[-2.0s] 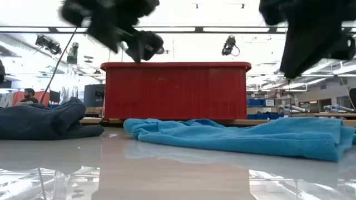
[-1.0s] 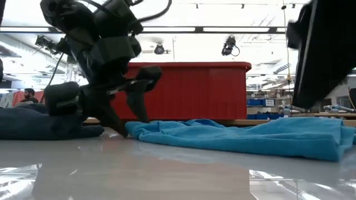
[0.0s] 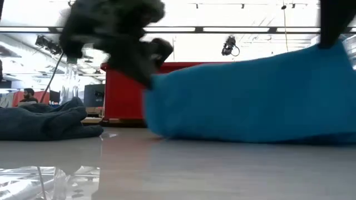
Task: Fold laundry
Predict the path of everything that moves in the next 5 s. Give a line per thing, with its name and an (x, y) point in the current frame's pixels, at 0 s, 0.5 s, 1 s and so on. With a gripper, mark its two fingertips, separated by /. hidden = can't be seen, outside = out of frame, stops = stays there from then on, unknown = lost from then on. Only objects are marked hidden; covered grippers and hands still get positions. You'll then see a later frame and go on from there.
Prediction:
turquoise pants: (259, 100) (255, 109) (257, 119) (272, 125) (275, 127) (278, 129) (280, 129) (281, 129) (281, 129) (281, 130) (283, 131)
robot's left gripper: (159, 92)/(158, 92) (190, 79)/(190, 79) (215, 93)/(216, 93) (224, 93)/(229, 91) (215, 78)/(217, 72) (189, 83)/(189, 74) (160, 99)/(160, 89) (164, 100)/(165, 94) (163, 99)/(165, 92) (160, 103)/(165, 94) (147, 127)/(158, 117)
robot's right gripper: (321, 53)/(321, 53) (313, 94)/(313, 94) (317, 123)/(317, 123) (286, 101)/(294, 102) (281, 134)/(287, 135) (250, 119)/(255, 121) (198, 64)/(200, 66) (238, 97)/(238, 97) (239, 103)/(239, 104) (230, 101)/(230, 102) (236, 109)/(240, 116)

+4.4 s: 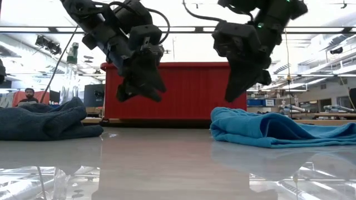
turquoise pants: (281, 129) (283, 131) (285, 132) (286, 132) (286, 132) (286, 132) (284, 131) (253, 103) (227, 73) (237, 92) (228, 107)
robot's left gripper: (160, 102)/(165, 94) (151, 123)/(161, 114) (133, 135)/(149, 123) (175, 109)/(186, 94) (215, 119)/(226, 101) (222, 134)/(233, 122) (235, 117)/(236, 115) (234, 78)/(235, 77) (223, 22)/(224, 21) (221, 69)/(222, 67) (205, 84)/(206, 82)
robot's right gripper: (227, 101)/(227, 101) (237, 111)/(240, 116) (244, 131)/(251, 136) (246, 91)/(255, 99) (259, 108)/(273, 117) (255, 130)/(263, 140) (249, 122)/(250, 123) (243, 88)/(244, 89) (234, 27)/(234, 27) (251, 72)/(251, 73) (244, 88)/(245, 90)

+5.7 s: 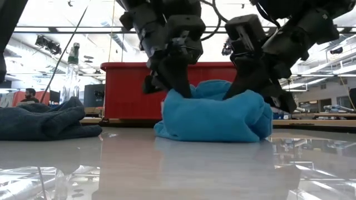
turquoise pants: (216, 114) (222, 119) (228, 114) (242, 117) (247, 113) (268, 120) (285, 123) (291, 124) (262, 124) (230, 123) (218, 122)
robot's left gripper: (186, 105)/(188, 103) (202, 112)/(204, 111) (214, 93)/(216, 91) (222, 103)/(223, 100) (233, 83)/(234, 80) (232, 115)/(233, 111) (243, 102)/(246, 80) (225, 86)/(226, 65) (176, 82)/(178, 70) (152, 79)/(154, 66) (164, 96)/(166, 82)
robot's right gripper: (226, 106)/(228, 107) (235, 120)/(239, 123) (251, 81)/(263, 91) (264, 82)/(274, 89) (262, 79)/(271, 86) (255, 74)/(265, 83) (250, 100)/(261, 110) (264, 103)/(275, 110) (275, 132)/(287, 137) (237, 92)/(245, 99) (211, 109)/(232, 126)

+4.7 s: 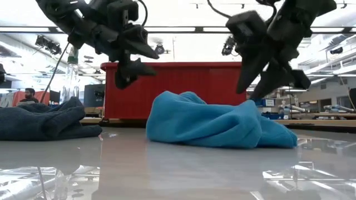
turquoise pants: (218, 122) (218, 122) (215, 111) (210, 95) (212, 97) (218, 104) (223, 111) (236, 114) (252, 116) (267, 118) (267, 118)
robot's left gripper: (157, 76)/(159, 62) (172, 104)/(174, 90) (175, 103)/(178, 89) (187, 82)/(190, 67) (199, 68)/(204, 50) (210, 56)/(210, 52) (196, 103)/(197, 98) (178, 121)/(182, 107) (194, 82)/(188, 65) (184, 76)/(168, 64) (191, 86)/(173, 78)
robot's right gripper: (236, 95)/(249, 105) (211, 126)/(230, 139) (213, 86)/(214, 88) (219, 70)/(220, 71) (218, 69)/(219, 70) (234, 67)/(236, 69) (281, 86)/(281, 98) (243, 113)/(242, 121) (282, 112)/(269, 108) (343, 75)/(293, 78) outside/(294, 85)

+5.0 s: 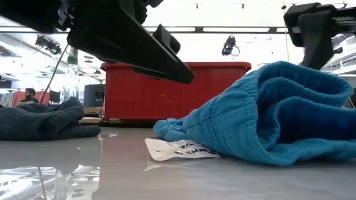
turquoise pants: (267, 118) (270, 121) (270, 115) (245, 92) (213, 64) (208, 71) (209, 86) (210, 101) (196, 106) (181, 111) (236, 104)
robot's left gripper: (191, 86)/(173, 78) (235, 104)/(211, 136) (249, 136)/(244, 152) outside outside (226, 73)/(225, 70) (222, 85)/(224, 81) (209, 73)/(211, 69) (190, 88)/(193, 86) (184, 98)/(187, 96) (224, 75)/(227, 71)
robot's right gripper: outside/(294, 85) outside/(279, 120) (311, 150)/(302, 146) outside (239, 6)/(239, 8) (277, 71)/(276, 73) (253, 93)/(253, 96) (239, 79)/(239, 82) (214, 84)/(214, 86) (204, 98)/(204, 100) (259, 80)/(259, 83)

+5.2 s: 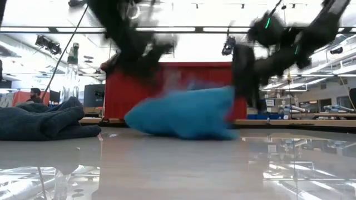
turquoise pants: (186, 114) (205, 115) (227, 99) (225, 81) (223, 76) (218, 74) (213, 72) (226, 100) (228, 111) (222, 114) (216, 118)
robot's left gripper: (154, 97)/(158, 97) (169, 96)/(176, 91) (187, 71)/(193, 62) (201, 34)/(204, 18) (200, 35)/(202, 24) (209, 32)/(211, 27) (210, 19)/(210, 19) (210, 84)/(212, 83) (217, 83)/(219, 81) (202, 114)/(204, 113) (198, 111)/(200, 110)
robot's right gripper: (218, 101)/(218, 103) (203, 88)/(204, 90) (244, 56)/(243, 57) (233, 21)/(232, 23) (230, 14)/(230, 16) (227, 13)/(227, 14) (223, 19)/(224, 20) (246, 75)/(246, 76) (245, 95)/(245, 97) (243, 102)/(251, 108) (221, 92)/(229, 97)

